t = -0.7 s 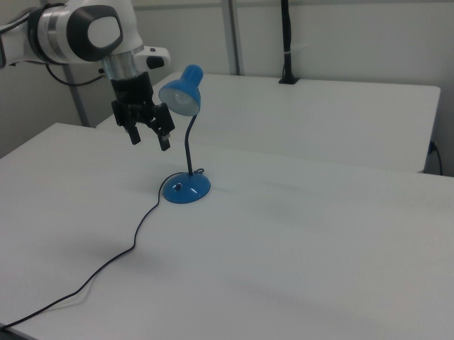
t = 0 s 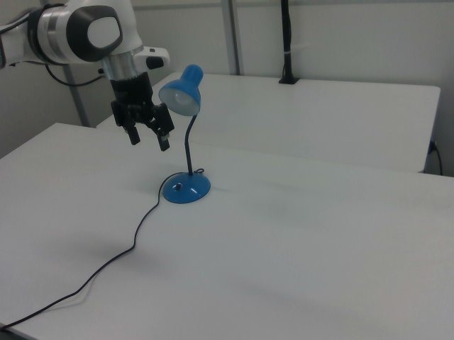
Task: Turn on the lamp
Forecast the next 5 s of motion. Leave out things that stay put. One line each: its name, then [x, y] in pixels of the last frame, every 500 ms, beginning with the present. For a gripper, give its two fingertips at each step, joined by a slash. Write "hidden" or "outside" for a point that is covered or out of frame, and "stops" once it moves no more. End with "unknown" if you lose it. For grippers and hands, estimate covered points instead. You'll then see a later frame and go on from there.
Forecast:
gripper: [165, 149]/[138, 144] [161, 153]/[145, 151] [152, 155]/[152, 155] [153, 166]/[153, 166] [162, 175]/[162, 175] [169, 182]/[169, 182] [175, 184]/[174, 184] [176, 187]/[176, 187] [178, 188]/[178, 188] [179, 181]/[178, 181] [179, 183]/[179, 183]

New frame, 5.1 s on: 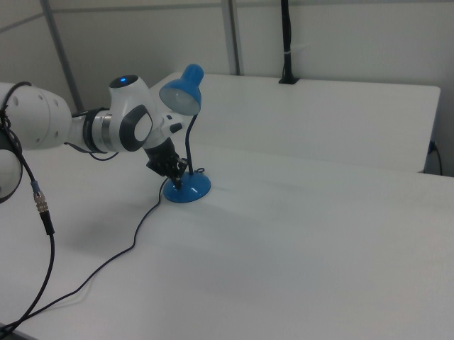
gripper: [179, 185]/[179, 185] [180, 186]/[179, 186] [180, 185]/[180, 185] [182, 182]/[182, 182] [178, 181]/[178, 181] [163, 173]/[163, 173] [167, 162]/[156, 161] [175, 154]/[146, 151] stops

